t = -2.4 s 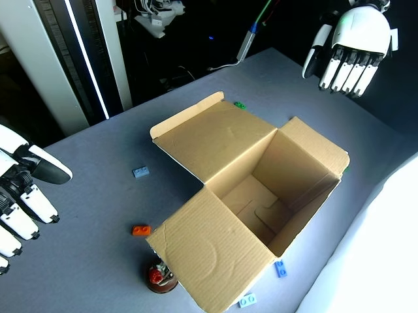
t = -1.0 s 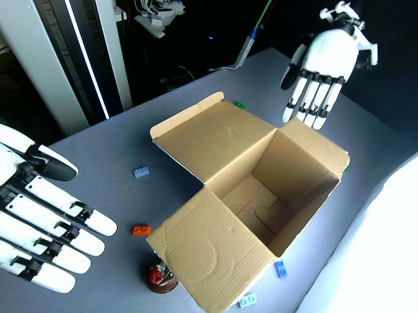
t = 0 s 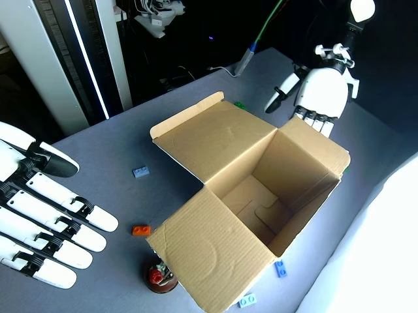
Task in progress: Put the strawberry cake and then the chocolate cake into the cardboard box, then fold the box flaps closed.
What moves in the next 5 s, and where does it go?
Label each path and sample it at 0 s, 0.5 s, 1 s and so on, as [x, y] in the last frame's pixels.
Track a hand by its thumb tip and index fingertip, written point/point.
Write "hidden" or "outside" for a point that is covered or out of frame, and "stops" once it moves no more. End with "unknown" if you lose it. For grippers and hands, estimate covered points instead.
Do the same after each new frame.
strawberry cake: hidden hidden hidden hidden hidden hidden hidden hidden [335, 134] [346, 125] [352, 115]
left robot hand: [77, 169]/[116, 226] [70, 179]/[117, 225] [69, 181]/[117, 224] [69, 181]/[117, 224] [69, 181]/[118, 224] [68, 181]/[117, 223] [69, 179]/[117, 222] stops
right robot hand: [266, 112]/[289, 133] [277, 125]/[293, 142] [282, 131]/[293, 147] [285, 135]/[293, 151] [287, 138]/[292, 154] [289, 140]/[293, 155] [289, 139]/[291, 153] [311, 133]/[318, 153] [325, 128]/[334, 145] [336, 119]/[344, 136] [343, 109]/[348, 126]

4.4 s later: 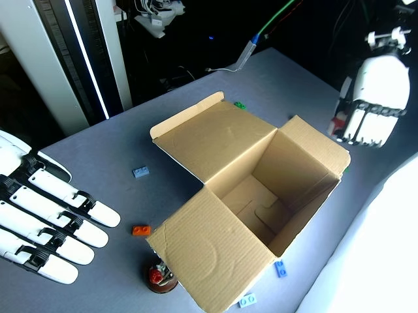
strawberry cake: [343, 127] [357, 117] [334, 109] [317, 111] [311, 126] [304, 142] [289, 162] [262, 187] [238, 205] [248, 197] [258, 188]
left robot hand: [71, 179]/[118, 221] [71, 178]/[119, 220] [72, 178]/[119, 220] [73, 177]/[120, 220] [74, 176]/[121, 220] [76, 174]/[123, 220] [80, 174]/[126, 217] [87, 181]/[127, 238] [93, 217]/[120, 299] [122, 232]/[145, 312] [147, 236]/[173, 307]
right robot hand: [334, 121]/[341, 138] [347, 112]/[354, 128] [326, 101]/[325, 119] [310, 101]/[302, 120] [301, 115]/[291, 138] [292, 130]/[279, 157] [276, 149]/[264, 183] [264, 146]/[254, 199] [272, 138]/[281, 206] [291, 119]/[315, 180] [309, 102]/[339, 152]

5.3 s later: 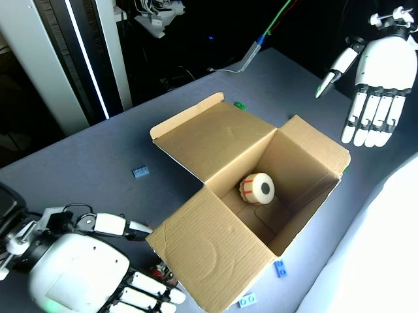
chocolate cake: [161, 276] [161, 276] [161, 276] [161, 276] [155, 274] [144, 272] [133, 270] [125, 305] [173, 238] hidden [248, 193]
left robot hand: [155, 235]/[184, 298] [161, 237]/[197, 297] [161, 244]/[198, 299] [160, 247]/[197, 299] [154, 249]/[186, 298] [144, 252]/[169, 295] [135, 255]/[152, 291] [127, 284]/[139, 312] [181, 212]/[225, 246] [244, 168]/[264, 182] [263, 169]/[286, 173]
right robot hand: [317, 97]/[345, 142] [293, 98]/[310, 134] [277, 101]/[292, 131] [269, 103]/[284, 130] [267, 104]/[283, 129] [266, 105]/[281, 129] [264, 106]/[280, 128] stops

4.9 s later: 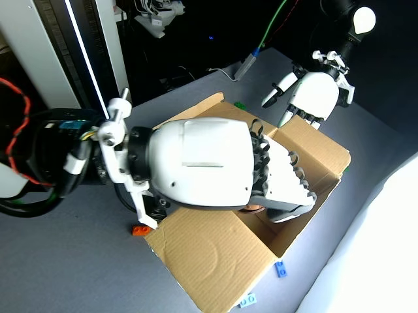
chocolate cake: [247, 194] [251, 190] hidden hidden hidden [246, 215] [249, 222] stops
left robot hand: [263, 168]/[286, 173] [265, 170]/[285, 174] [261, 173]/[285, 178] [224, 175]/[261, 208] [188, 177]/[237, 237] [151, 179]/[212, 267] [134, 190]/[177, 259] [124, 210]/[156, 276] [124, 224]/[149, 290] [145, 214]/[167, 277] [166, 204]/[186, 265]
right robot hand: [263, 106]/[279, 127] [263, 106]/[279, 127] [263, 107]/[279, 128] [272, 106]/[291, 128] [281, 105]/[303, 129] [289, 104]/[315, 130] [293, 96]/[318, 134] [282, 93]/[302, 137] [266, 96]/[276, 142] [257, 102]/[267, 148] [249, 107]/[258, 154]

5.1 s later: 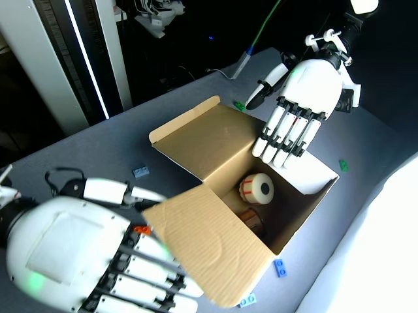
cardboard box: [244, 196] [251, 185] [252, 183] [253, 185] [253, 184] [252, 183] [252, 183] [254, 178] [265, 187] [269, 196] [267, 198]
left robot hand: [170, 202]/[190, 262] [196, 167]/[244, 231] [208, 157]/[257, 206] [209, 160]/[253, 195] [193, 170]/[240, 224] [158, 178]/[202, 251] [118, 180]/[154, 263] [118, 177]/[153, 260] [120, 177]/[155, 260] stops
right robot hand: [247, 108]/[256, 155] [270, 110]/[285, 156] [298, 106]/[323, 153] [300, 104]/[319, 147] [280, 101]/[293, 137] [257, 96]/[266, 125] [235, 90]/[242, 114] [229, 77]/[237, 108] [248, 75]/[259, 117] [259, 93]/[273, 140] [263, 117]/[280, 167]

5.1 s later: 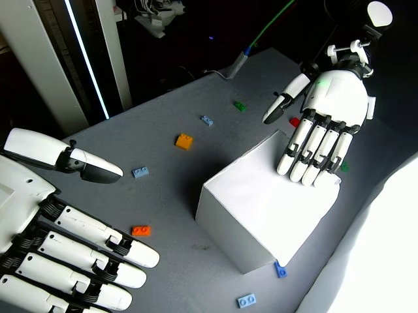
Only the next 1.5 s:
left robot hand: [121, 174]/[157, 260] [121, 175]/[157, 260] [119, 180]/[136, 241] [118, 185]/[115, 223]
right robot hand: [264, 122]/[281, 173] [286, 108]/[310, 160] [282, 98]/[299, 134] [278, 88]/[287, 109]

